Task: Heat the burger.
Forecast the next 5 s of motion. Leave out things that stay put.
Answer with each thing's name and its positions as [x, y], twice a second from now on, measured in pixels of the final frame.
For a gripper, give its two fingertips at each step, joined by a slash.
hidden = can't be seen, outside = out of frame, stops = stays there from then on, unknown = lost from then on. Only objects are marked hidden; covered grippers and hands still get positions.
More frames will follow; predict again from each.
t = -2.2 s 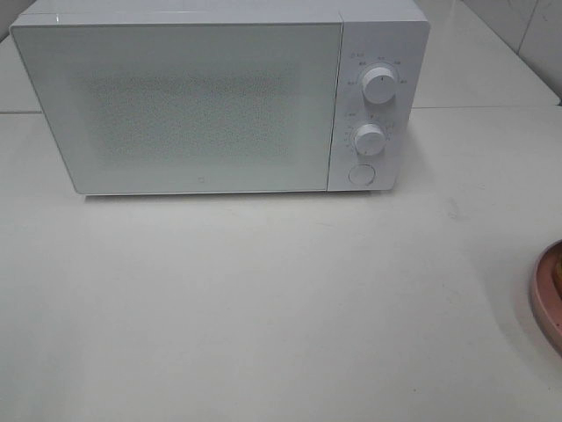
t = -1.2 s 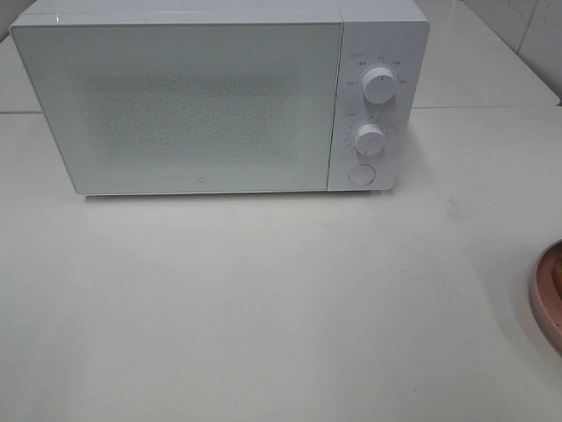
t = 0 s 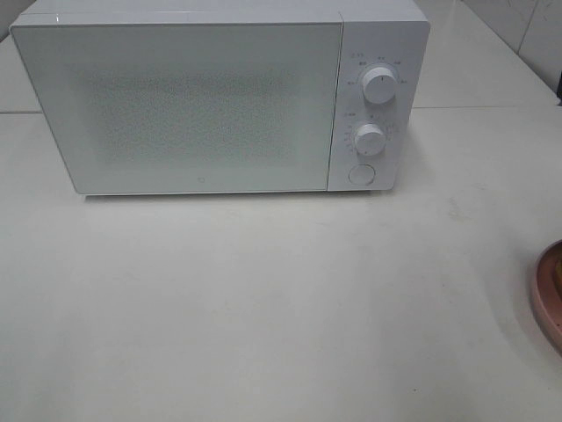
black robot gripper: outside [507, 90]/[512, 86] [441, 119]/[448, 116] [395, 151]/[402, 149] [366, 177]/[373, 176] [376, 179]/[382, 181] [391, 182]/[393, 187] [396, 187]/[397, 193] [384, 186]/[384, 192] [377, 182]/[377, 187] [370, 178]/[370, 183]

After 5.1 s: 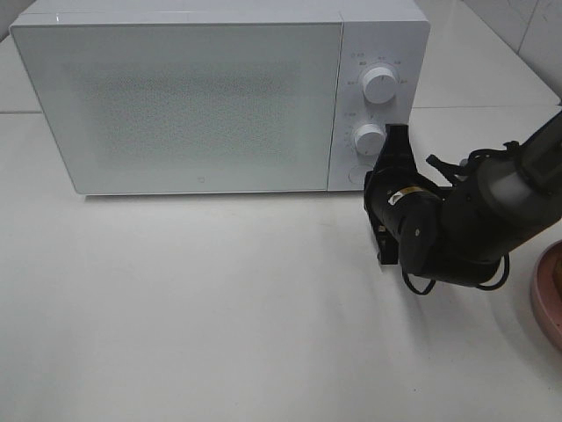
white microwave door: [189, 108] [189, 108] [189, 108] [189, 108] [189, 108] [176, 124] [145, 162] [106, 192] [81, 209] stops
black robot gripper: [369, 177]/[369, 182] [363, 174]/[363, 179] [363, 174]/[363, 179] [362, 173]/[362, 178] [359, 170]/[359, 175] [358, 169]/[358, 174] [356, 170]/[356, 175] [356, 168]/[356, 173] [357, 169]/[358, 174] [355, 185]/[358, 189] [368, 226]/[373, 225]

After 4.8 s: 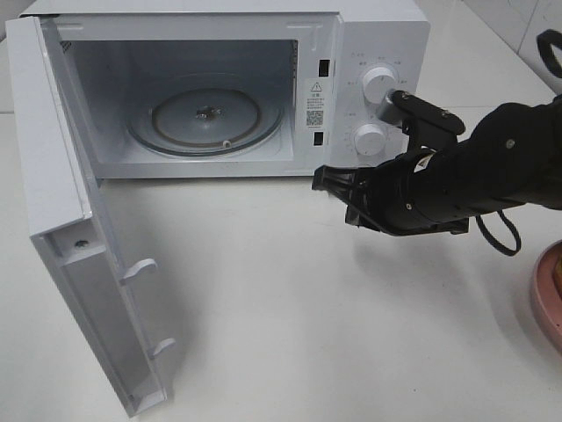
pink plate: [560, 301] [560, 301] [560, 301] [560, 301] [560, 301] [560, 301] hidden [560, 301] [560, 300] [560, 295] [560, 288]
black robot gripper: [350, 203]/[354, 204] [396, 260]/[402, 258] [490, 304]/[511, 289] [532, 349]/[559, 321] [542, 362]/[560, 329] [544, 359]/[560, 325] [533, 362]/[560, 325] [541, 353]/[559, 332] [547, 349]/[553, 337] [548, 341]/[554, 331] [550, 331]/[556, 321]

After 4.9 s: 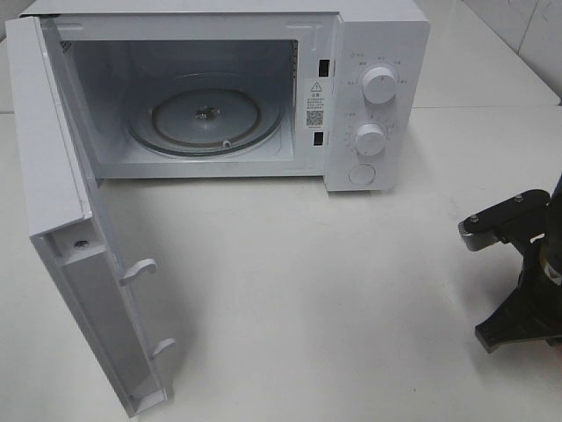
pink plate: [560, 290] [560, 280] [560, 270] [544, 267] [490, 272] [442, 269] [388, 262] [333, 255] [328, 249] [317, 242] [301, 227]
burger: hidden hidden [553, 223] [523, 223] [460, 238] [406, 237] [348, 236] [289, 235] [285, 231] [275, 226] [262, 211]
black robot gripper: [550, 334]/[555, 324] [554, 318]/[559, 307] [553, 301]/[559, 289] [542, 285]/[548, 272] [515, 271]/[521, 258] [473, 260]/[477, 246] [423, 253]/[425, 239] [373, 245]/[373, 232] [373, 226]/[371, 213] [368, 212]/[365, 199] [359, 196]/[355, 183]

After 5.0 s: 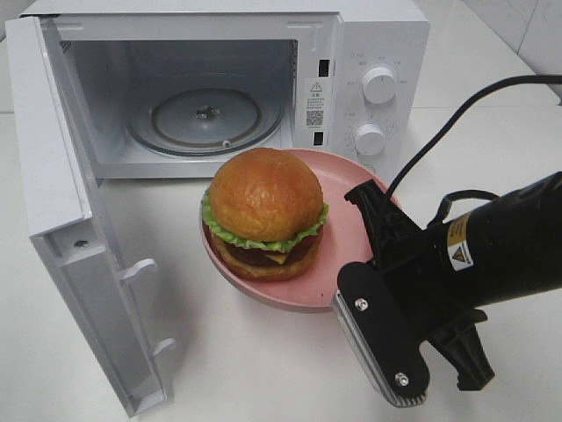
pink plate: [303, 229] [268, 196] [237, 170] [216, 154] [201, 137] [197, 126] [197, 118] [196, 115] stops
burger: [264, 214] [232, 178] [204, 151] [183, 137] [172, 119] [168, 108] [165, 98] [166, 94] stops
black robot gripper: [362, 199]/[358, 186] [319, 162]/[315, 149] [282, 135]/[280, 123] [255, 119]/[252, 108] [235, 102]/[234, 91] [228, 94]/[227, 84] [223, 89]/[223, 80] [222, 89]/[221, 79] [221, 88]/[220, 78] [220, 92]/[220, 76] [219, 145]/[220, 66]

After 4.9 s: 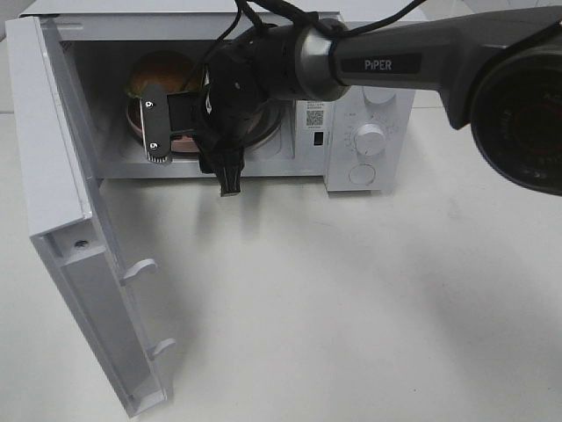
black robot gripper: [220, 141]/[220, 67] [213, 170]/[218, 57] [241, 195]/[250, 69] [276, 199]/[314, 60] [333, 213]/[382, 89] [396, 238]/[446, 130] [502, 244]/[560, 167] outside outside outside outside

